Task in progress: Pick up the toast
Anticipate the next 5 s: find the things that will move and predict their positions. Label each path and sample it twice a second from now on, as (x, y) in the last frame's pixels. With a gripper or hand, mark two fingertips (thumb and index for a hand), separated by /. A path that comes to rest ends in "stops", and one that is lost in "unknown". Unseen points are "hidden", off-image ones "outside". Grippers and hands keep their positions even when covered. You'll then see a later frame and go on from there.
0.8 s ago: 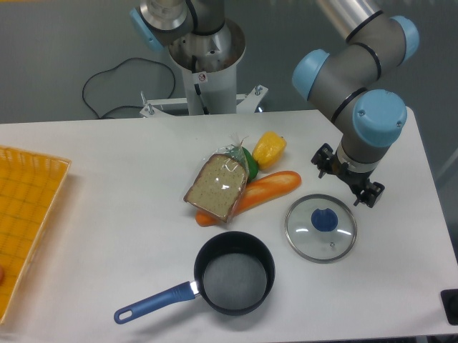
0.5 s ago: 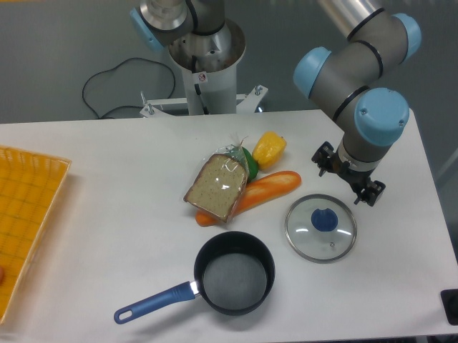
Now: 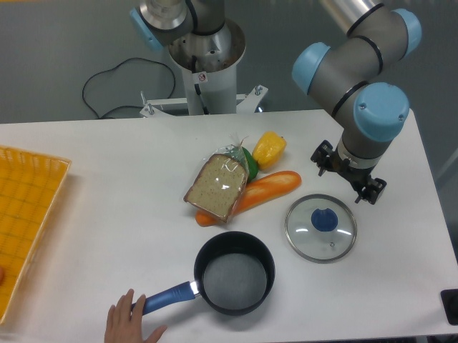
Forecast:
black saucepan with blue handle: (225, 277) (198, 270) (170, 264) (163, 261) stops
human hand: (165, 327)/(143, 296) (136, 323)/(118, 302) (107, 320)/(93, 307) (104, 321)/(89, 309) outside outside outside outside outside outside outside
gripper: (358, 199)/(325, 174) (342, 197)/(307, 174) (315, 182)/(279, 161) (277, 164)/(244, 145) (264, 155)/(232, 137) (256, 147)/(227, 131) (252, 148)/(222, 132) (250, 150)/(221, 134) (249, 152)/(221, 136) (248, 156)/(220, 141) (244, 156)/(226, 145)

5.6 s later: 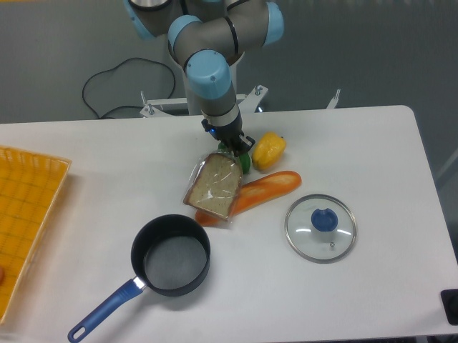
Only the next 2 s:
toast in clear plastic bag: (215, 185) (217, 186) (222, 182) (228, 175) (235, 169)
gripper: (240, 154)/(231, 149) (243, 156)/(235, 152) (247, 151)/(240, 147) (253, 144)/(247, 141) (264, 135)/(259, 131)

